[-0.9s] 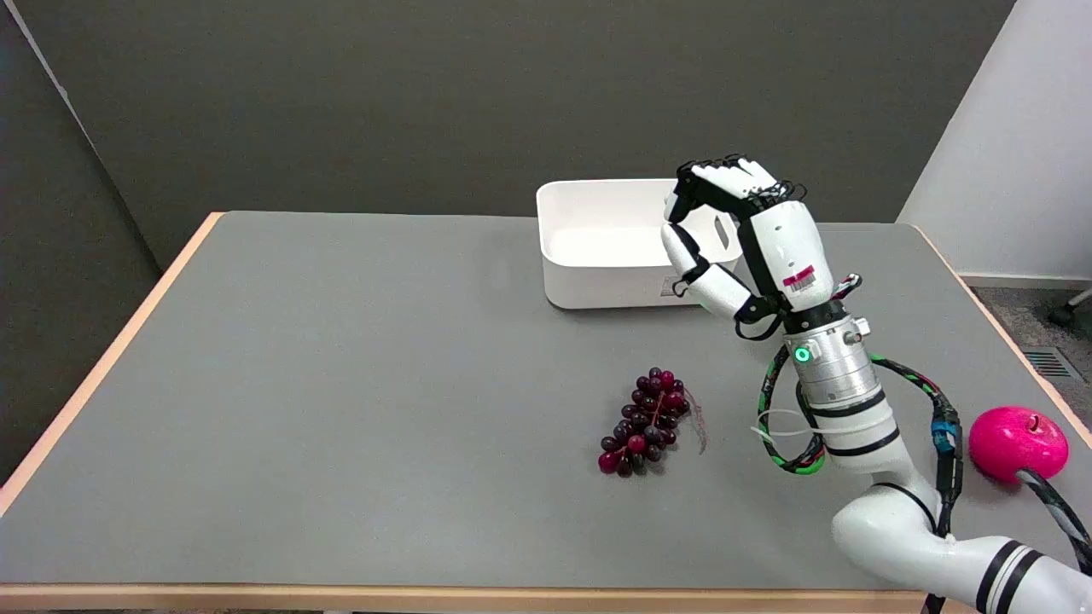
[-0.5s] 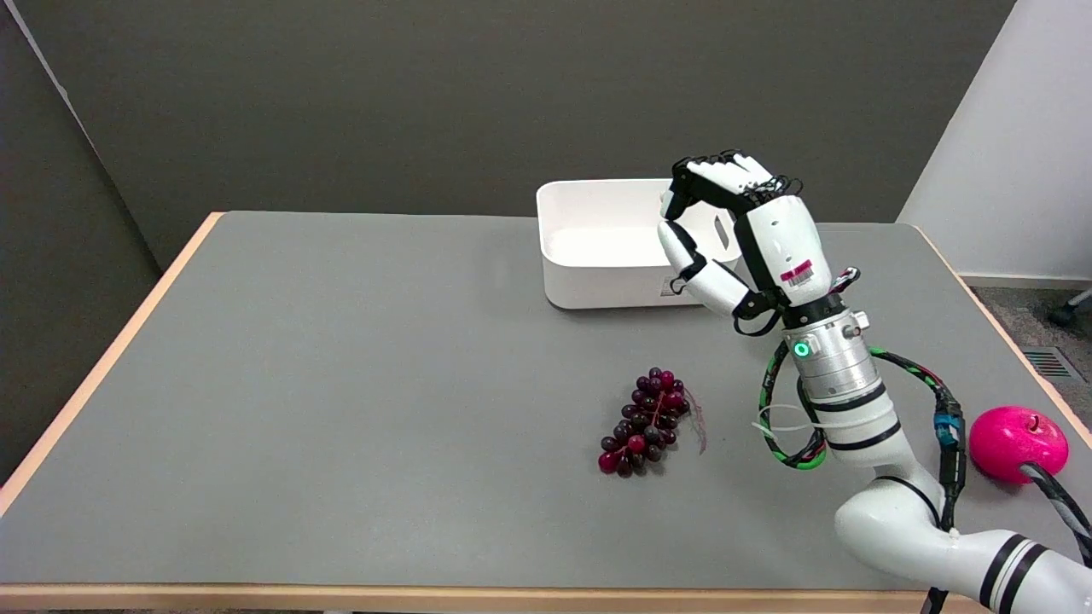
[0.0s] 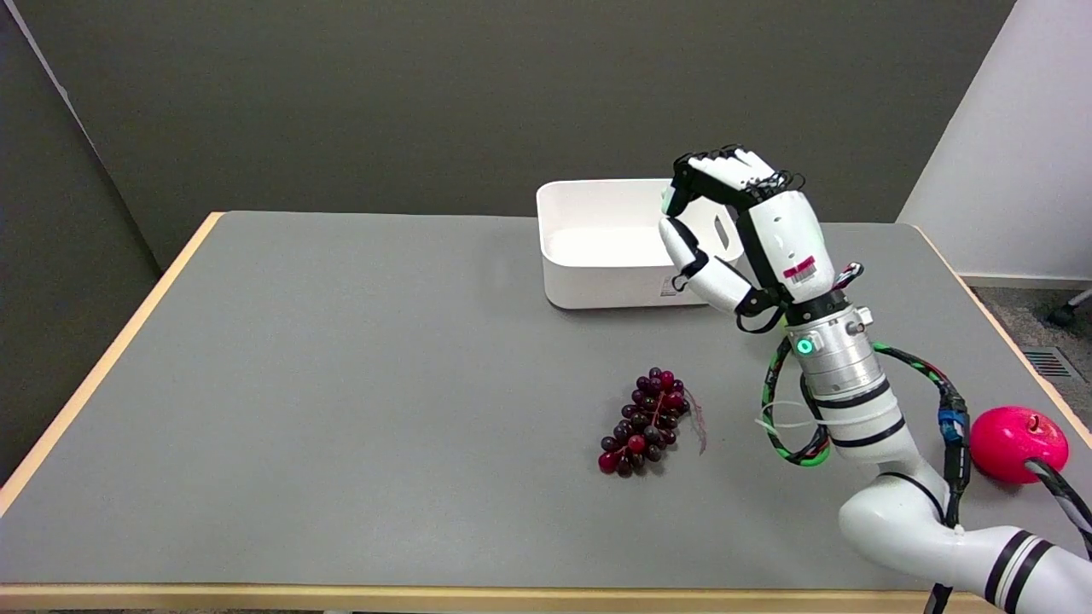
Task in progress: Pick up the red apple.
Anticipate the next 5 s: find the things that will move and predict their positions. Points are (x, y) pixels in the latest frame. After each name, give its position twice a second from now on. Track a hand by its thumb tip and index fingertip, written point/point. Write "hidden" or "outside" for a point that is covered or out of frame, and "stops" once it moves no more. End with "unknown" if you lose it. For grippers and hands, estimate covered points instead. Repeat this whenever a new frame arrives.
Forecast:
white five-fingered robot hand: (664, 220)/(667, 206) (700, 193)/(703, 180) (755, 180)/(761, 161) (839, 186)/(851, 155) (922, 192)/(941, 149) (985, 214)/(1009, 162) (1015, 260)/(1045, 206) (1030, 299)/(1064, 250) (1035, 334)/(1070, 295) (1013, 357)/(1044, 321) (992, 382)/(1019, 345)

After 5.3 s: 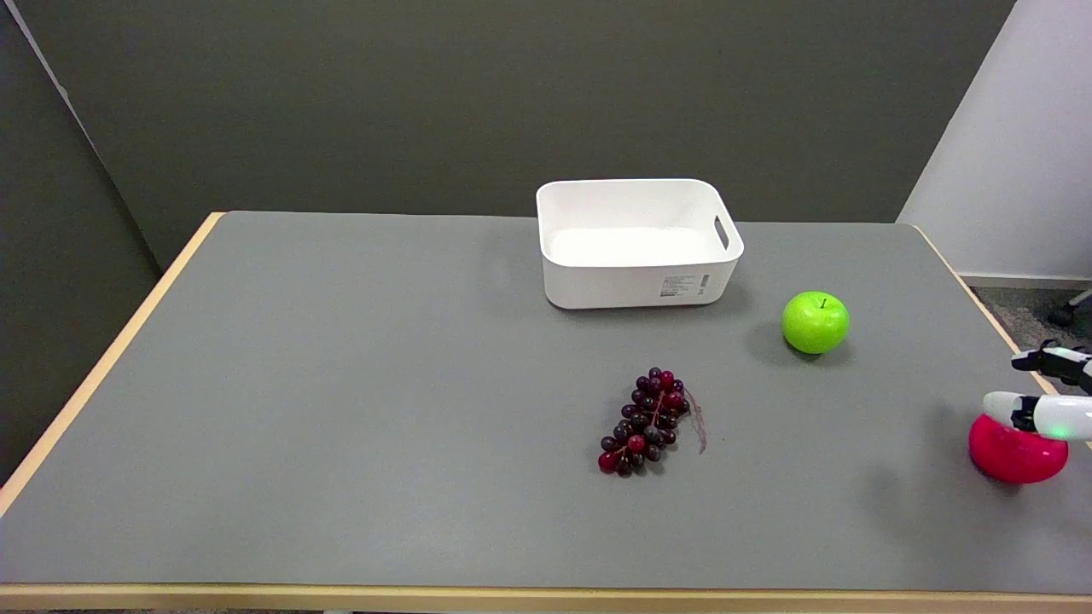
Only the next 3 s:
red apple: (1019, 445) (1019, 445) (1019, 445) (1020, 447) (1021, 422) (1020, 355) (1019, 316)
white five-fingered robot hand: (986, 403)/(1012, 360) (979, 420)/(1005, 374) (970, 439)/(993, 389) (975, 460)/(984, 400) (982, 451)/(986, 377) (975, 393)/(1001, 304) (971, 358)/(1010, 261)

